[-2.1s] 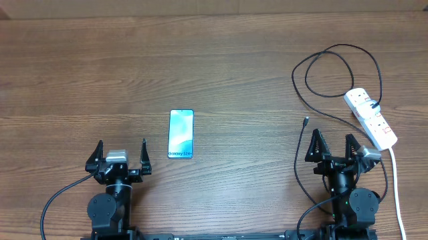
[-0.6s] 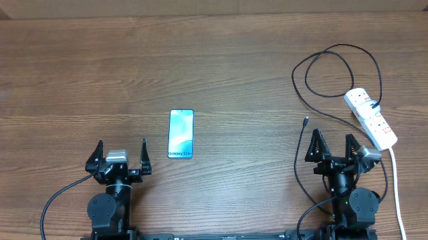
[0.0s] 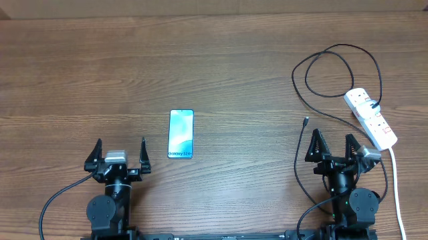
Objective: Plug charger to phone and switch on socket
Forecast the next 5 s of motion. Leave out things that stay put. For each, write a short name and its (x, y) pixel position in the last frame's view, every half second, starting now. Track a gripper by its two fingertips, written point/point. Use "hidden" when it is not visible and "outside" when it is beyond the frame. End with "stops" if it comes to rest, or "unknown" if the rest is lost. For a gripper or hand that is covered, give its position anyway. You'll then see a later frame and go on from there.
blue-screen Galaxy phone: (181, 134) (181, 134) (181, 134) (181, 134) (181, 134) (180, 134) (180, 134) (180, 134) (190, 126) (202, 117) (210, 109)
robot's left gripper: (102, 140)/(140, 139) (105, 145)/(142, 143) (111, 109)/(149, 111) (149, 100)/(184, 101) (159, 126)/(190, 125) (163, 135)/(193, 134) (166, 138)/(190, 137) (170, 137)/(187, 137) (173, 128)/(191, 127) (193, 120)/(210, 116) (203, 114)/(219, 106)
robot's right gripper: (317, 131)/(348, 135) (317, 131)/(348, 135) (317, 131)/(348, 135) (317, 131)/(348, 135) (317, 131)/(348, 135) (317, 131)/(348, 135) (317, 131)/(348, 135) (317, 131)/(348, 135) (317, 131)/(348, 135) (317, 131)/(348, 135) (306, 134)/(332, 133)

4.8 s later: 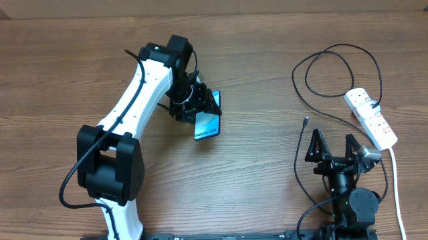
blue-screen Galaxy phone: (208, 115) (213, 103) (215, 103) (216, 99) (217, 96) (219, 93) (226, 95) (228, 92) (233, 93) (238, 94) (239, 94)
robot's left gripper: (199, 120)/(215, 114) (205, 109)/(221, 101) (208, 110)/(222, 100) (209, 107)/(224, 97) (210, 103)/(224, 93) (213, 101)/(226, 89) (219, 102)/(232, 90) (221, 100)/(234, 88) (226, 101)/(240, 89) (230, 101)/(244, 90) (231, 102)/(246, 92)
robot's right gripper: (317, 131)/(348, 135) (291, 143)/(305, 139) (286, 146)/(298, 142) (281, 139)/(296, 143) (263, 128)/(277, 125) (233, 121)/(250, 115) (222, 96)/(238, 96) (231, 94)/(243, 98) (234, 93)/(243, 98) (238, 96)/(243, 99) (239, 98)/(240, 99)

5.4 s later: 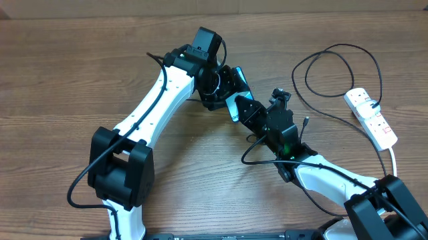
blue-screen Galaxy phone: (238, 94) (233, 101) (213, 113) (217, 105) (220, 97) (218, 97) (216, 98) (215, 97) stops
robot's left gripper: (228, 104)/(247, 90) (185, 89)/(207, 68) (139, 93)/(165, 71) (186, 109)/(199, 90) (216, 107)/(222, 96) (221, 100)/(221, 99) (217, 101)/(219, 98) (206, 100)/(211, 92) (212, 91)/(212, 90) (216, 93)/(217, 90) (217, 97)/(220, 89)
robot's right gripper: (238, 100)/(239, 100) (239, 105)/(239, 105) (221, 115)/(221, 115) (224, 102)/(224, 103) (224, 101)/(224, 101) (221, 101)/(221, 101) (220, 101)/(220, 101) (220, 101)/(220, 101) (222, 99)/(222, 99) (222, 98)/(222, 98) (219, 101)/(219, 101)

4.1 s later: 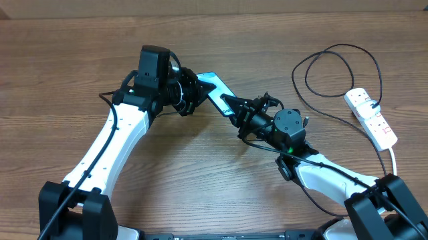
blue-screen Galaxy phone: (217, 93) (216, 94) (216, 94) (215, 94) (200, 95) (197, 109) (204, 110) (205, 107) stops
robot's left gripper: (213, 90)/(213, 90) (216, 93)/(217, 90) (218, 95)/(219, 92) (216, 93)/(216, 92) (203, 90)/(203, 89) (197, 110)/(197, 110) (206, 109)/(206, 109) (208, 102)/(208, 102) stops
robot's right gripper: (222, 99)/(222, 99) (222, 98)/(222, 98) (220, 100)/(220, 100) (219, 100)/(219, 100) (219, 105)/(220, 111) (255, 128)/(262, 134) (306, 123)/(318, 132) (304, 125)/(314, 130) (305, 123)/(306, 123) (292, 125)/(299, 128) (287, 124)/(314, 137)

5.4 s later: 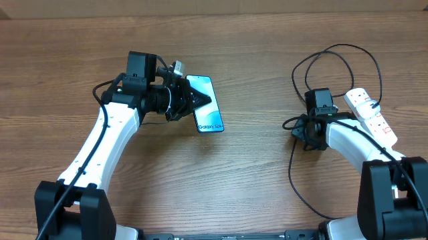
blue-screen Galaxy phone: (205, 104) (205, 104) (207, 91) (211, 83) (213, 82) (214, 79) (215, 78) (215, 78) (214, 77) (197, 67) (175, 63)
black charger cable plug: hidden hidden (255, 136) (243, 133) (232, 128) (226, 124) (221, 120) (221, 118) (219, 117) (214, 122) (213, 123)
robot's left gripper: (207, 101)/(207, 101) (207, 101)/(207, 101) (212, 89)/(212, 89) (210, 78)/(211, 78) (216, 77)/(216, 77) (216, 73)/(216, 73) (219, 75)/(219, 75) (219, 75)/(219, 75) (219, 75)/(219, 75) (212, 66)/(212, 66) (163, 59)/(163, 59)
robot's right gripper: (299, 133)/(311, 139) (301, 135)/(307, 139) (269, 137)/(269, 137) (249, 143)/(249, 143) (231, 134)/(231, 134) (225, 131)/(225, 131) (225, 128)/(225, 128) (224, 126)/(224, 126) (223, 120)/(223, 120) (226, 123)/(226, 123) (232, 120)/(246, 118)

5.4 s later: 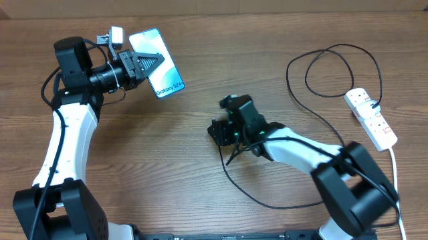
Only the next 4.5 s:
blue-screen Galaxy phone: (157, 63) (157, 63) (158, 63) (158, 63) (158, 64) (158, 65) (159, 64) (166, 63) (191, 65) (191, 62)
black charger cable plug: (214, 124) hidden hidden hidden hidden hidden hidden (233, 121) (205, 117) (202, 106)
robot's left gripper: (161, 60)/(161, 59) (161, 60)/(161, 60) (162, 60)/(162, 60) (162, 60)/(162, 60) (162, 61)/(162, 61) (162, 61)/(162, 61) (162, 61)/(162, 61) (169, 60)/(169, 60) (196, 59)/(196, 59) (196, 58)/(196, 58)
robot's right gripper: (212, 129)/(225, 126) (209, 126)/(213, 125) (259, 120)/(259, 120) (274, 124)/(290, 127) (271, 119)/(279, 121) (273, 125)/(282, 128) (268, 122)/(268, 122) (230, 128)/(230, 128) (207, 121)/(207, 121) (204, 110)/(204, 110)

